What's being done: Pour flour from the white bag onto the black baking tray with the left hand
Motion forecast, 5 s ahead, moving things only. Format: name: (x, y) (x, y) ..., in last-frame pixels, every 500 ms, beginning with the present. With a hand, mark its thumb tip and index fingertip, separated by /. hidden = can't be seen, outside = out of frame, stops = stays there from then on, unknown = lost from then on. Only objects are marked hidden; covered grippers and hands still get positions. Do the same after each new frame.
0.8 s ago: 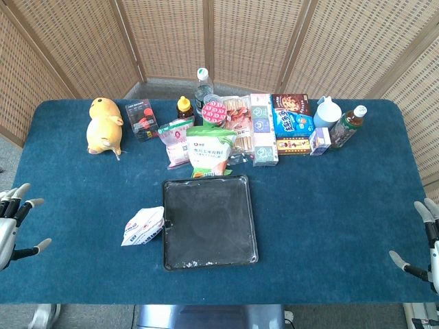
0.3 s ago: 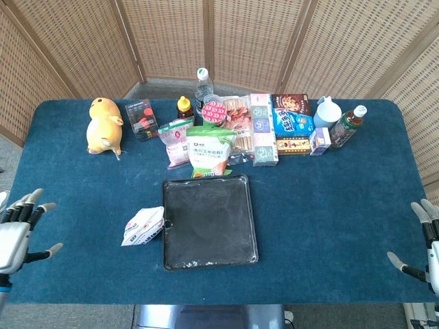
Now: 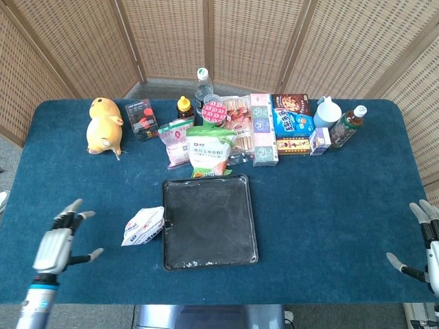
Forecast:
white flour bag: (144, 225) (144, 225) (142, 222) (140, 214) (138, 208) (142, 206) (172, 217) (181, 221) (180, 219) (173, 212) (160, 205)
left robot hand: (102, 249)/(94, 213) (132, 246)/(121, 211) (143, 241)/(132, 208) (139, 234)/(130, 206) (132, 226)/(126, 201) (130, 219)/(133, 197) (159, 221)/(174, 209) (171, 218)/(196, 222) (166, 218)/(196, 220) (160, 215)/(183, 209) (148, 215)/(154, 198)
right robot hand: (388, 254)/(411, 204) (390, 254)/(415, 204) (393, 253)/(420, 203) (394, 253)/(421, 203) (394, 254)/(420, 203) (392, 254)/(418, 204) (393, 254)/(418, 204) (394, 254)/(420, 204) (393, 255)/(419, 204) (392, 255)/(417, 205) (390, 255)/(413, 205)

